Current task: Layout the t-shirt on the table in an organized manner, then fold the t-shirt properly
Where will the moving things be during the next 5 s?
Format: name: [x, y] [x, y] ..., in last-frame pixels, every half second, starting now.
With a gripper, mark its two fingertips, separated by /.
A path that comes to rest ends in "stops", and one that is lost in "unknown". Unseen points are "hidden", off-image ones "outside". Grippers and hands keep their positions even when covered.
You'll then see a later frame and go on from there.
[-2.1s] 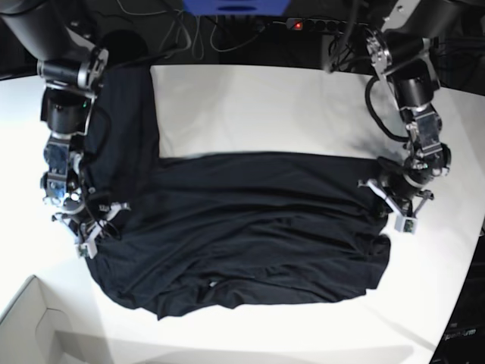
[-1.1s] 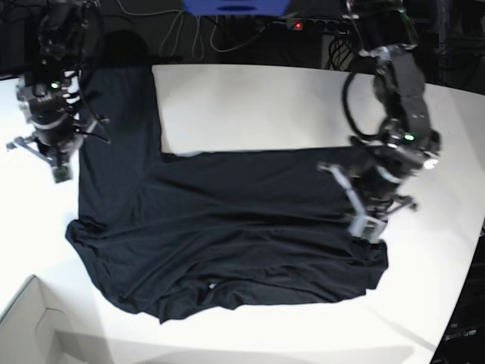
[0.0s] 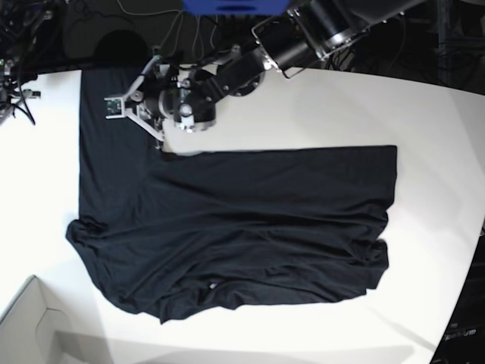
black long-sleeved t-shirt: [220, 212] [230, 215] [241, 218] stops
robot's left gripper: [138, 88]/[138, 88] [172, 123]/[172, 122] [253, 194]/[253, 194] [260, 208]/[259, 208] [239, 235]/[239, 235] [263, 223]/[263, 223] [287, 159]/[287, 159] [266, 108]/[266, 108] [275, 100]/[275, 100] [314, 144]/[314, 144] [264, 102]/[263, 102]
robot's right gripper: outside outside [53, 122]/[52, 122] [156, 162]/[155, 162] [235, 112]/[234, 113] [247, 99]/[246, 100] [237, 154]/[236, 155] [144, 176]/[143, 176] [140, 167]/[139, 167] [136, 167]/[135, 167] [135, 168]/[134, 168]

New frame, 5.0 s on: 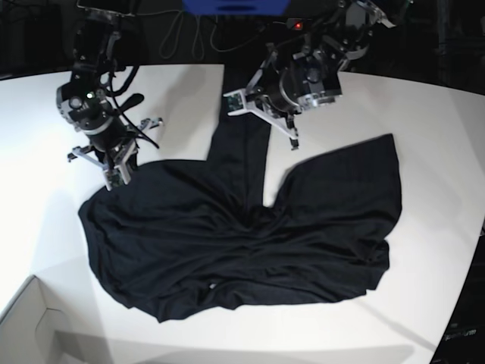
black long-sleeved t-shirt: [243, 220] [244, 221] [245, 221] [245, 222] [245, 222] [245, 223] [245, 223] [245, 223] [245, 223] [239, 217] [231, 208]
robot's left gripper: [264, 102]/[263, 102] [266, 115]/[266, 114] [335, 178]/[335, 178] [336, 193]/[336, 193] [349, 139]/[349, 139] [325, 116]/[325, 115] [349, 149]/[349, 149] [323, 121]/[323, 121] [344, 125]/[344, 125] [374, 124]/[374, 124] [375, 124]/[375, 124]
robot's right gripper: [135, 168]/[134, 168] [125, 168]/[124, 168] [124, 169]/[123, 170] [118, 176]/[117, 176] [118, 176]/[117, 176] [114, 173]/[113, 174] [108, 166]/[107, 167] [108, 174]/[107, 174] [158, 186]/[157, 186] [131, 174]/[130, 174] [102, 126]/[101, 126]

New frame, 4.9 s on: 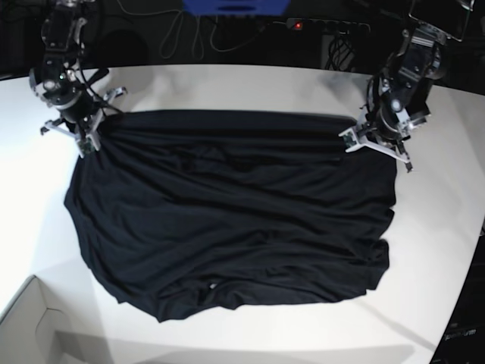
black long-sleeved t-shirt: [231, 209] [228, 204] [228, 204] [228, 204] [229, 203] [230, 200] [231, 197] [232, 197] [233, 196] [233, 193] [233, 188]
robot's left gripper: [375, 124]/[375, 124] [374, 122]/[374, 122] [388, 139]/[388, 139] [387, 162]/[387, 162] [384, 155]/[384, 155] [405, 141]/[405, 141] [408, 147]/[408, 147] [394, 100]/[394, 100] [391, 100]/[391, 100] [400, 99]/[400, 99] [401, 100]/[401, 100]
robot's right gripper: [103, 134]/[102, 135] [99, 123]/[98, 124] [72, 110]/[71, 110] [100, 127]/[99, 128] [121, 126]/[120, 126] [123, 100]/[122, 100] [117, 97]/[116, 97] [121, 119]/[120, 119] [124, 134]/[123, 134] [127, 105]/[126, 105] [123, 83]/[122, 84]

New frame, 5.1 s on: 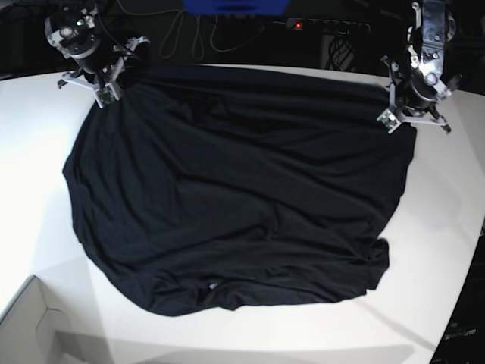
robot's left gripper: [401, 100]/[401, 100] [408, 100]/[408, 100] [406, 113]/[406, 113] [448, 120]/[423, 104] [441, 92]/[414, 83] [426, 93]/[398, 87] [425, 94]/[399, 91] [408, 92]/[406, 92] [405, 95]/[403, 94] [404, 94]/[403, 93] [405, 89]/[403, 89]
robot's right gripper: [123, 84]/[122, 84] [115, 82]/[114, 83] [118, 99]/[117, 100] [125, 94]/[112, 100] [124, 95]/[111, 100] [127, 93]/[108, 102] [127, 93]/[107, 101] [150, 74]/[131, 83] [167, 71]/[149, 80] [171, 67]/[152, 76] [137, 70]/[135, 71]

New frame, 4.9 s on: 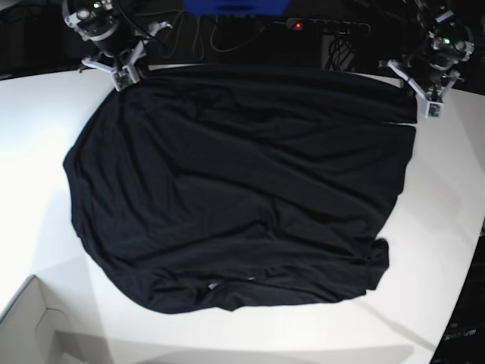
black long-sleeved t-shirt: [234, 185] [233, 186] [233, 191] [230, 203] [230, 206] stops
robot's left gripper: [404, 91]/[403, 91] [411, 96]/[410, 96] [416, 111]/[415, 110] [419, 134]/[417, 133] [419, 147]/[417, 146] [420, 165]/[418, 165] [409, 164]/[408, 164] [442, 138]/[441, 138] [422, 153]/[420, 153] [410, 165]/[408, 165] [428, 166]/[396, 161]
robot's right gripper: [147, 72]/[145, 73] [133, 70]/[131, 71] [136, 84]/[134, 85] [122, 124]/[120, 125] [134, 158]/[133, 159] [139, 169]/[138, 170] [141, 174]/[139, 174] [139, 175]/[138, 175] [140, 170]/[139, 171] [141, 160]/[139, 160] [141, 149]/[140, 149]

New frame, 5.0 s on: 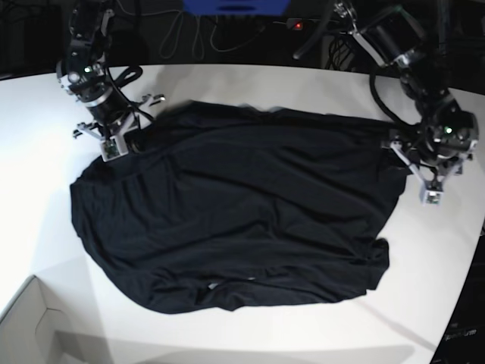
black long-sleeved t-shirt: [233, 206] [234, 206] [235, 206] [235, 206] [235, 206] [240, 199] [245, 192] [247, 185] [249, 180] [248, 188] [246, 196]
robot's left gripper: [428, 166]/[396, 161] [421, 140]/[393, 142] [410, 143]/[384, 147] [395, 146]/[392, 147] [395, 146]/[393, 146] [408, 140]/[405, 140] [418, 116]/[415, 116] [428, 101]/[425, 101] [437, 91]/[435, 92] [444, 113]/[441, 114] [433, 138]/[430, 138]
robot's right gripper: [141, 149]/[140, 149] [142, 143]/[140, 143] [139, 133]/[137, 134] [187, 115]/[169, 125] [200, 110]/[183, 120] [189, 97]/[187, 98] [182, 81]/[180, 81] [185, 64]/[184, 65] [187, 63]/[186, 64] [188, 79]/[186, 80] [182, 122]/[180, 123]

